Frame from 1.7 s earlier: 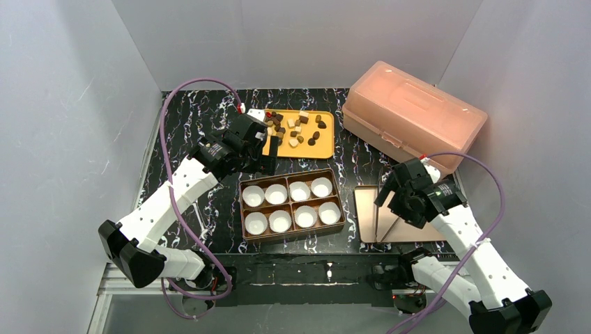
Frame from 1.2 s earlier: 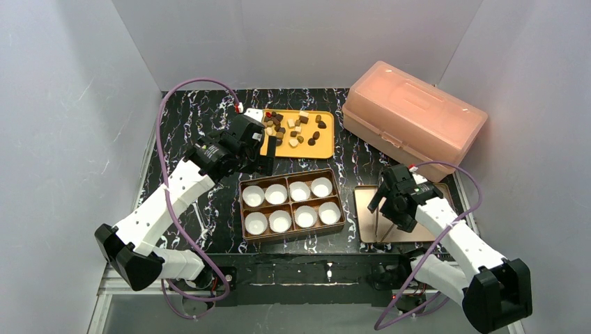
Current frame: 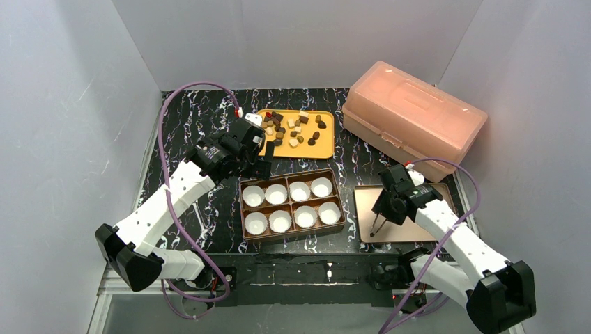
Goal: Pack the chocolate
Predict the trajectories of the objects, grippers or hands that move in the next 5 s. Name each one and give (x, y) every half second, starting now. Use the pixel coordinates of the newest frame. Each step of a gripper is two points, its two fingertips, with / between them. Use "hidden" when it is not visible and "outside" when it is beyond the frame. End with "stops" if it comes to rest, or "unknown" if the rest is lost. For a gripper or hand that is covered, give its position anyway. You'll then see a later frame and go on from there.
metal tongs: (384, 208) (382, 199) (380, 189) (367, 173) (356, 159) (337, 147) (318, 135) (310, 137) (304, 143) (300, 146) (299, 147)
robot's left gripper: (236, 163)/(265, 171) (235, 163)/(264, 170) (230, 163)/(260, 168) (221, 162)/(252, 165) (221, 169)/(251, 169) (221, 168)/(251, 169) (221, 165)/(250, 165) (216, 162)/(246, 161) (214, 164)/(243, 163) stops
robot's right gripper: (378, 211)/(390, 218) (374, 210)/(387, 217) (373, 194)/(387, 200) (359, 176)/(373, 179) (355, 167)/(369, 169) (342, 166)/(357, 167) (315, 139)/(330, 139) (303, 148)/(316, 147) (300, 153)/(312, 151) (298, 155)/(309, 153) (297, 154)/(307, 152)

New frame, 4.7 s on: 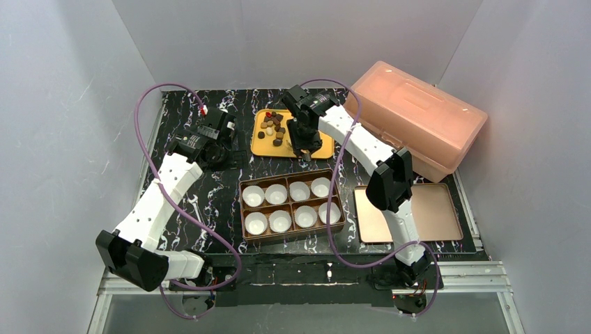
metal tongs: (299, 147) (299, 147) (298, 145) (298, 141) (302, 138) (305, 157) (300, 175) (272, 186) (266, 189) (265, 190) (271, 179)
white chocolate piece: hidden hidden hidden (290, 136) (288, 129) (287, 148) (282, 168) (256, 182) (249, 185) (254, 195) (254, 196)
robot's left gripper: (213, 165)/(242, 164) (211, 166)/(241, 164) (211, 166)/(240, 165) (211, 166)/(240, 165) (210, 166)/(240, 165) (210, 166)/(239, 165) (202, 171)/(233, 168) (183, 166)/(216, 161) stops
robot's right gripper: (298, 155)/(310, 153) (297, 154)/(307, 152) (297, 152)/(306, 150) (299, 146)/(308, 144) (305, 144)/(315, 143) (309, 168)/(319, 166) (299, 182)/(309, 179) (271, 192)/(280, 189) (267, 195)/(276, 191) (265, 196)/(277, 191) (271, 180)/(283, 176)

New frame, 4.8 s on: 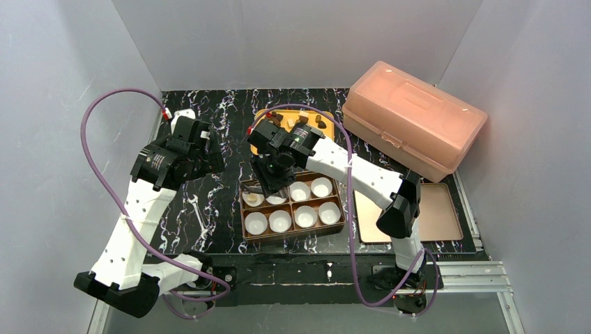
metal tongs: (265, 190) (284, 158) (287, 152) (288, 146) (287, 145) (286, 144) (286, 143) (292, 142) (298, 166) (292, 186) (292, 189)
dark chocolate piece: hidden (278, 142) (278, 142) (278, 142) (278, 141) (277, 139) (277, 136) (279, 134) (280, 157) (274, 181) (275, 184)
robot's left gripper: (182, 169)/(215, 164) (185, 167)/(217, 162) (191, 165)/(223, 160) (195, 168)/(227, 163) stops
robot's right gripper: (265, 196)/(277, 191) (280, 170)/(292, 166) (292, 154)/(304, 151) (289, 153)/(300, 150) (287, 153)/(298, 150) (286, 152)/(297, 149) (286, 151)/(295, 149) (289, 145)/(298, 143) (300, 154)/(309, 151) (294, 186)/(302, 183) (293, 193)/(302, 189)

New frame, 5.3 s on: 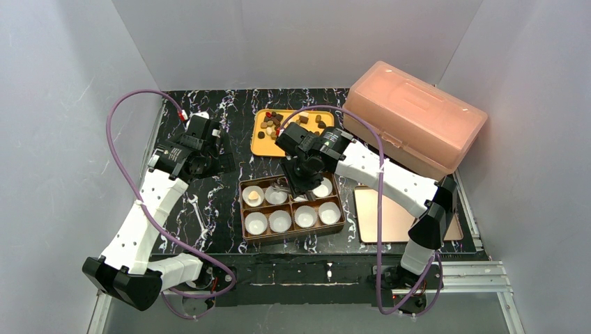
metal tongs: (292, 191) (291, 192) (290, 190) (290, 178) (294, 152) (305, 142) (306, 139) (306, 139) (307, 139) (307, 137) (311, 135)
robot's right gripper: (293, 196)/(302, 192) (292, 197)/(301, 194) (291, 197)/(302, 193) (288, 184)/(299, 180) (302, 155)/(313, 152) (306, 147)/(316, 144) (308, 144)/(318, 141) (307, 144)/(316, 142) (308, 144)/(315, 143) (309, 140)/(316, 139) (313, 141)/(321, 140)

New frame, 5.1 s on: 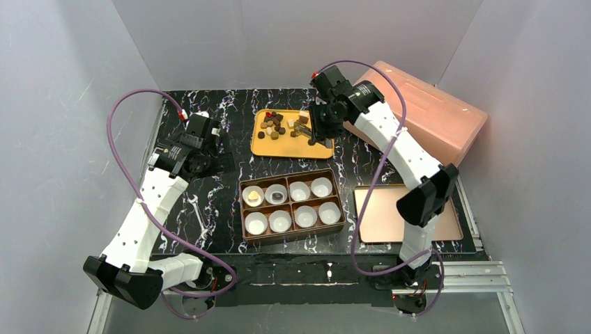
metal tongs: (312, 135) (316, 161) (317, 182) (316, 189) (316, 189) (313, 171) (312, 147) (319, 139) (315, 134) (306, 135) (304, 137)
caramel chocolate piece: (298, 127) (299, 153) (300, 177) (300, 184) (302, 191) stops
robot's right gripper: (313, 141)/(321, 140) (320, 172)/(328, 171) (318, 192)/(326, 190) (317, 196)/(326, 194) (316, 196)/(327, 193) (312, 176)/(323, 173) (314, 151)/(325, 149) (320, 142)/(331, 141) (311, 138)/(321, 138) (304, 143)/(314, 143) (303, 143)/(312, 142)

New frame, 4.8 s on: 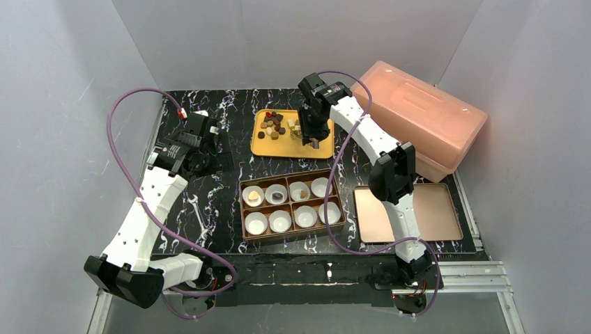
metal tongs: (305, 137) (304, 137) (307, 130) (313, 136) (329, 163) (336, 184) (337, 188) (337, 187) (336, 185) (317, 160) (296, 137)
brown chocolate piece: (294, 134) (295, 128) (295, 121) (298, 124) (311, 149) (319, 173) (320, 182) (318, 185) stops
robot's right gripper: (304, 143)/(314, 142) (303, 143)/(311, 142) (305, 141)/(312, 140) (313, 139)/(321, 138) (331, 170)/(339, 169) (338, 192)/(346, 191) (338, 195)/(346, 194) (337, 195)/(346, 194) (336, 192)/(346, 191) (317, 157)/(328, 156) (294, 142)/(306, 140)

